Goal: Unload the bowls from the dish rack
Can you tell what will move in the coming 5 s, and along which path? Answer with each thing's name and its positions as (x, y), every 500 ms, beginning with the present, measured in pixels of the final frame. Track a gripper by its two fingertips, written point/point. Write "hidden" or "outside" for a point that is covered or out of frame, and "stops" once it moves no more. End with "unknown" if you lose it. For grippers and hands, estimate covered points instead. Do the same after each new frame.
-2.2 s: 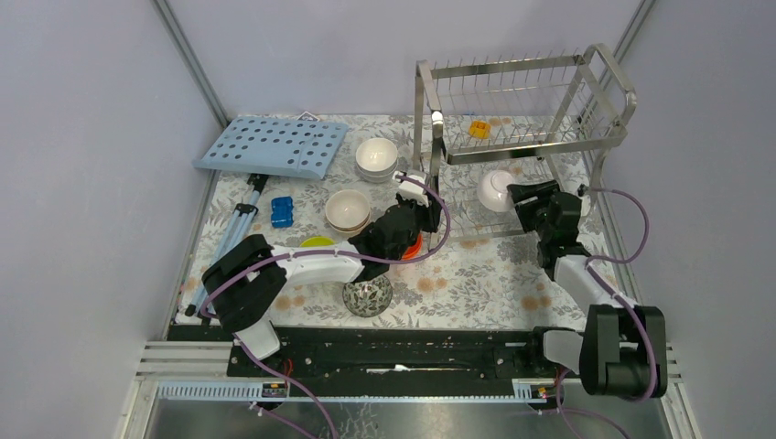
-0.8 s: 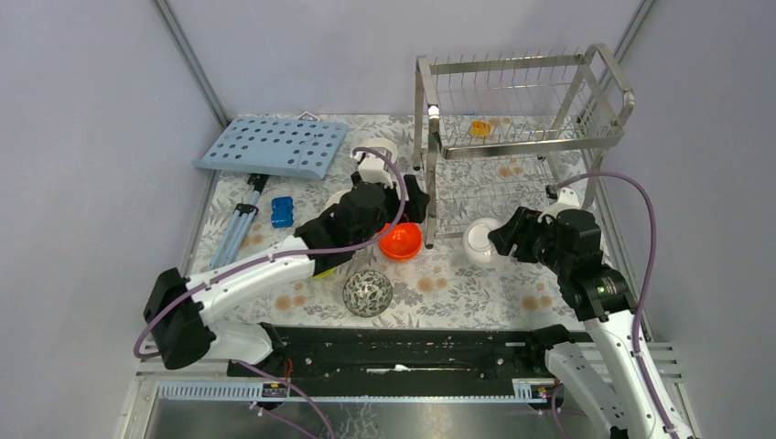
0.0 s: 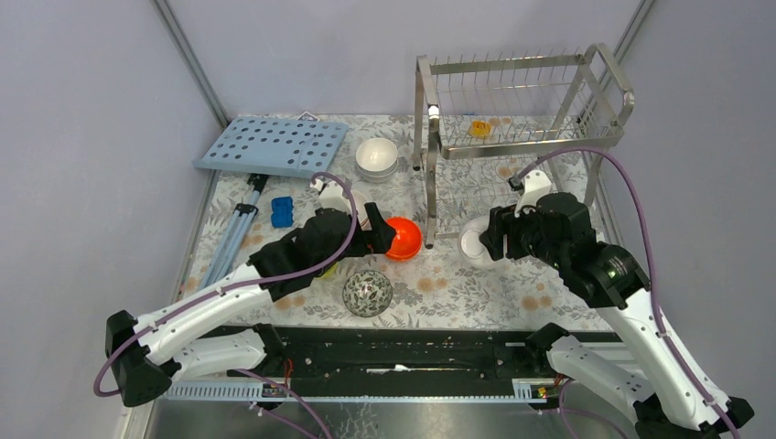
white bowl: (479, 241) (467, 228) hidden (399, 217) (396, 227) (398, 233) (394, 239) (391, 243) (391, 237) stops
robot's left gripper: (361, 233)/(394, 230) (366, 238)/(398, 237) (342, 226)/(373, 219) (331, 215)/(358, 209) (357, 212)/(382, 198) (367, 221)/(383, 209) (375, 227)/(378, 225) (374, 234)/(374, 234) (372, 226)/(372, 226) stops
robot's right gripper: (482, 237)/(506, 228) (466, 227)/(489, 209) (419, 227)/(433, 199) (395, 232)/(401, 208) (392, 245)/(394, 227) (396, 251)/(398, 234) (392, 256)/(392, 240) (387, 265)/(383, 252) stops

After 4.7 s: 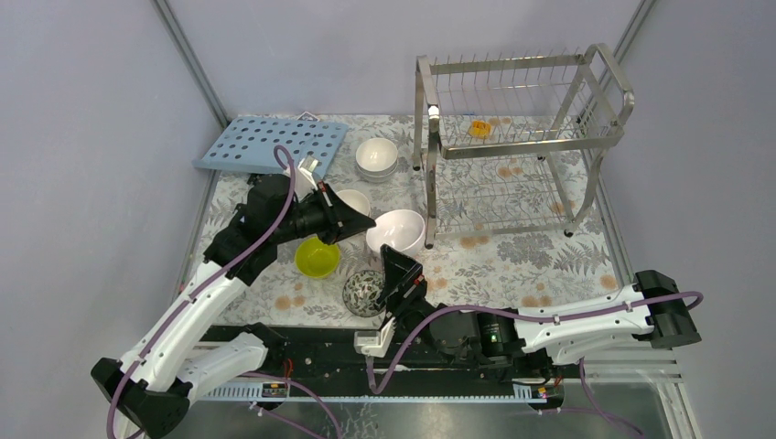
white bowl: (396, 234) (398, 244) (412, 253) (423, 261) (427, 266) (429, 268) (432, 269) (431, 267) (406, 243) (393, 248) (410, 287)
robot's left gripper: (375, 222)/(375, 222) (374, 236)/(374, 236) (388, 250)/(388, 250) (399, 255)/(399, 255) (402, 255)/(402, 255) (370, 239)/(398, 238) (397, 252)/(417, 262) (415, 259)/(415, 259) (388, 229)/(388, 229) (365, 244)/(365, 244) (403, 289)/(403, 289)
robot's right gripper: (385, 269)/(381, 247) (400, 278)/(392, 260) (410, 281)/(404, 264) (413, 281)/(410, 271) (422, 280)/(420, 273) (422, 281)/(421, 275) (427, 285)/(426, 279) (427, 292)/(425, 279) (402, 290)/(423, 248) (392, 269)/(421, 234) (462, 245)/(502, 232)

